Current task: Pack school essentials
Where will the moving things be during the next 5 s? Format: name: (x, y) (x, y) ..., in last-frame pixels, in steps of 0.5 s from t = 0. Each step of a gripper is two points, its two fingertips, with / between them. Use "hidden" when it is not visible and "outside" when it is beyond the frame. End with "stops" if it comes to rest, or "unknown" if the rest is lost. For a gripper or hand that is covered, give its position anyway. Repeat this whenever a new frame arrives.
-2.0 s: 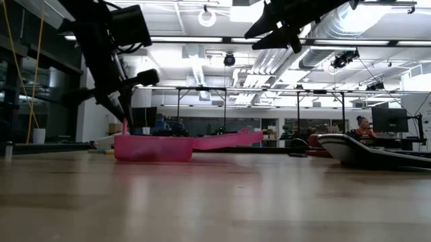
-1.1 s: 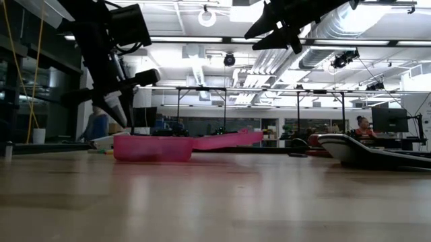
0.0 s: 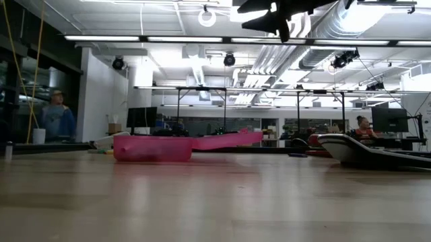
purple marker: (298, 155) (298, 155) (298, 155) (298, 155) (298, 155) (282, 116) (236, 3) hidden hidden hidden hidden
robot's left gripper: outside outside outside outside outside outside outside outside (227, 7)/(225, 0) (237, 2)/outside (243, 3)/outside
robot's right gripper: (238, 13)/(242, 26) (246, 36)/(253, 46) (293, 128)/(303, 129) (294, 153)/(303, 153) (296, 157)/(300, 157) (280, 118)/(282, 119) outside/(237, 2) outside (242, 2)/(241, 8) (243, 2)/(242, 9) outside/(244, 6)

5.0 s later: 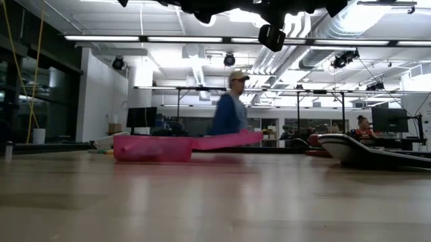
purple marker: hidden hidden (197, 25) (186, 63) (175, 100) (172, 128) (174, 136) (165, 145) (160, 153) stops
robot's left gripper: (243, 3)/outside (232, 2)/(231, 2) outside (166, 3)/(166, 3) (168, 55)/(168, 55) (167, 128)/(167, 128) (171, 133)/(171, 133) (168, 134)/(170, 134) (176, 117)/(181, 109) outside outside
robot's right gripper: outside/(244, 6) outside/(243, 6) outside/(255, 2) outside outside outside/(256, 1) stops

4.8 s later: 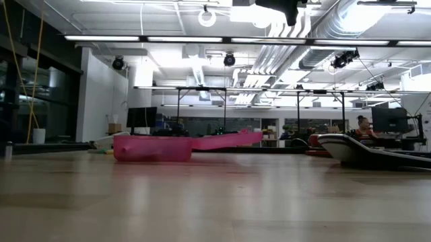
dark blue pen: hidden hidden hidden hidden hidden hidden hidden (379, 67) (245, 25) (235, 10) (222, 12)
robot's left gripper: outside outside outside outside outside outside outside outside outside outside (197, 14)/outside
robot's right gripper: outside/(256, 3) outside/(256, 3) (361, 55)/(372, 70) outside outside outside outside (374, 60)/(375, 64) (243, 17)/(243, 21) (235, 2)/(235, 5) (227, 8)/(227, 11)

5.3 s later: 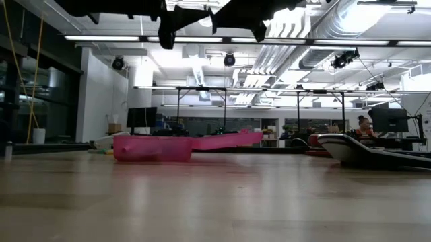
dark blue pen: (213, 20) (191, 67) (170, 115) (152, 153) stops
robot's left gripper: (209, 14)/outside (212, 28)/(216, 11) (216, 31)/(218, 24) (210, 25)/(211, 23) (181, 18)/(181, 18) outside stops
robot's right gripper: (217, 20)/(217, 23) (215, 21)/(216, 23) (214, 31)/(215, 33) (214, 29)/(215, 31) (241, 43)/(242, 44) (261, 24)/(261, 27) (257, 5)/(257, 8) (268, 18)/(269, 22) (424, 97)/outside outside outside

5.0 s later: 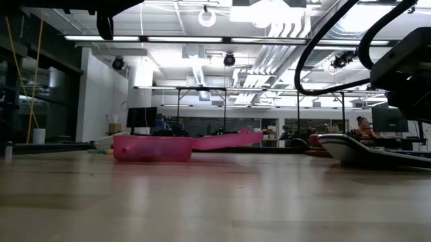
small eraser: hidden hidden (277, 56) (247, 18) (235, 3) (209, 47) (169, 115) (166, 149) (165, 155) stops
robot's left gripper: outside outside outside (151, 7)/(151, 7) (151, 5)/(151, 5) (150, 2)/(150, 2) (151, 3)/(151, 3) stops
robot's right gripper: outside outside (281, 60)/(281, 61) (236, 1)/(236, 2) (236, 1)/(236, 2) (207, 37)/(207, 38) (170, 114)/(170, 115) (173, 126)/(178, 130) (202, 73)/(205, 79) outside (265, 9)/(263, 17)

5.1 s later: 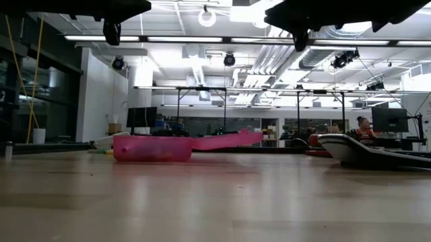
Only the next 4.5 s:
translucent pink pencil case: (183, 146) (183, 146) (183, 146) (183, 146) (186, 146) (188, 146) (190, 146) stops
pink pen: (128, 151) (128, 151) (128, 151) (128, 151) (130, 151) (134, 151) (137, 151) stops
purple marker: (160, 153) (160, 153) (160, 153) (161, 153) (163, 153) (165, 153) (168, 153) stops
dark blue pen: (152, 153) (152, 153) (152, 153) (152, 153) (155, 153) (157, 153) (160, 153) stops
small eraser: (165, 155) (165, 155) (165, 155) (165, 155) (167, 155) (170, 156) (173, 156) stops
yellow pencil: (123, 152) (123, 152) (123, 152) (123, 152) (123, 152) (124, 152) (125, 152) (131, 133) (148, 75) (165, 17)
robot's left gripper: (151, 7)/(151, 7) (153, 11)/(153, 11) (149, 86)/(156, 83) (134, 138)/(142, 138) (132, 142)/(140, 142) (129, 141)/(136, 142) (125, 154)/(132, 155) (131, 153)/(133, 153) (161, 115)/(162, 115) (170, 18)/(170, 17)
robot's right gripper: (265, 14)/(264, 19) (265, 19)/(265, 19) (264, 19)/(264, 20) (265, 24)/(265, 24) stops

